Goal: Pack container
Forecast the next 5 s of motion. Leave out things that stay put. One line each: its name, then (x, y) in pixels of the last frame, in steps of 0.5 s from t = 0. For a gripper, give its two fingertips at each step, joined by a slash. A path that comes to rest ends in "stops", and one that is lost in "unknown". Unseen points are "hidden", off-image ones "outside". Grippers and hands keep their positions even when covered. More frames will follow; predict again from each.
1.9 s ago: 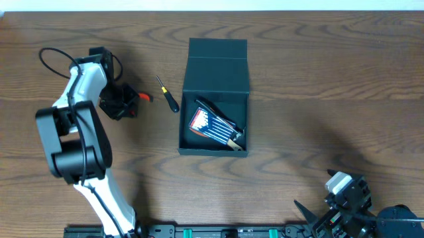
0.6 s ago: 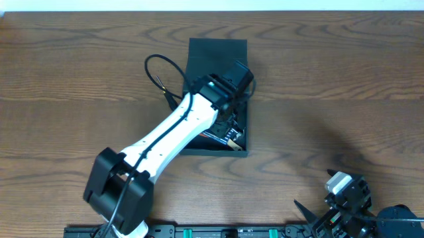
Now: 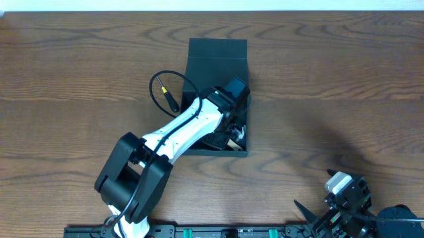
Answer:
black and yellow screwdriver: (168, 95) (168, 95) (168, 95) (168, 95) (168, 95) (168, 95) (168, 95) (168, 95) (166, 95) (164, 94) (180, 92)
robot's left gripper: (226, 140)/(227, 138) (225, 141)/(232, 127) (199, 118)/(211, 92) (147, 108)/(164, 82) (150, 104)/(171, 84) (154, 108)/(175, 90) (158, 109)/(176, 94) (157, 114)/(176, 100) (162, 111)/(170, 105) (164, 109)/(168, 106) (164, 90)/(167, 87)

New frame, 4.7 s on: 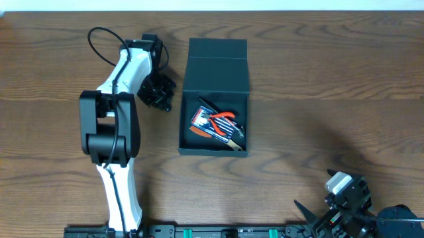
black and yellow screwdriver: (164, 94) (191, 91) (207, 89) hidden hidden hidden (213, 128) stops
robot's left gripper: (164, 106)/(168, 103) (175, 80)/(179, 78) (231, 111)/(234, 109) (222, 137)/(225, 134) (218, 143)/(227, 133) (214, 126)/(224, 115) (179, 126)/(203, 102) (175, 134)/(201, 110) (168, 116)/(189, 90) (134, 67)/(136, 61) (148, 71)/(149, 71)
robot's right gripper: (296, 202)/(327, 172) (296, 202)/(327, 172) (296, 202)/(327, 172) (296, 202)/(327, 172) (296, 202)/(327, 172) (296, 202)/(327, 172) (296, 202)/(327, 172) (296, 200)/(327, 171) (274, 150)/(311, 128) (254, 75)/(269, 65) (266, 73)/(266, 73)

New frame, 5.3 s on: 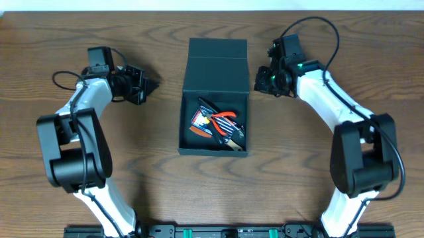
dark box with hinged lid: (215, 97) (215, 97) (215, 95) (216, 88) (217, 77) (210, 110) (212, 127) (215, 138) (211, 131) stops
robot's left gripper: (158, 82)/(158, 81) (178, 84)/(178, 84) (189, 81)/(189, 81) (189, 68)/(190, 68) (189, 74)/(189, 73) (181, 87)/(181, 87) (169, 101)/(169, 101) (146, 111)/(161, 105) (134, 119)/(164, 106) (105, 128)/(144, 118) (98, 158)/(139, 150)
robot's right gripper: (258, 86)/(258, 86) (251, 91)/(251, 91) (246, 89)/(246, 89) (246, 85)/(246, 85) (248, 66)/(248, 66) (238, 75)/(238, 75) (243, 96)/(243, 96) (267, 104)/(267, 104) (256, 110)/(289, 99) (288, 147)/(326, 127) (299, 172)/(336, 151)

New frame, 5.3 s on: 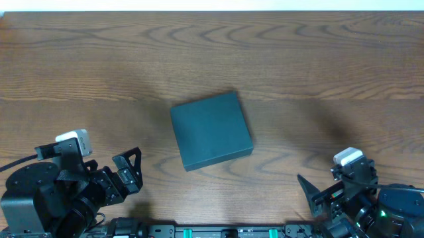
robot's left gripper: (98, 158)/(139, 150) (90, 155)/(132, 147) (94, 153)/(133, 146) (108, 164)/(142, 157) (111, 168)/(144, 161) stops
robot's right gripper: (299, 176)/(336, 155) (300, 183)/(336, 163) (300, 183)/(336, 163) (300, 183)/(336, 163) (300, 183)/(336, 163) (300, 183)/(336, 163) (305, 157)/(344, 145) (314, 154)/(348, 157) (306, 159)/(338, 162) stops

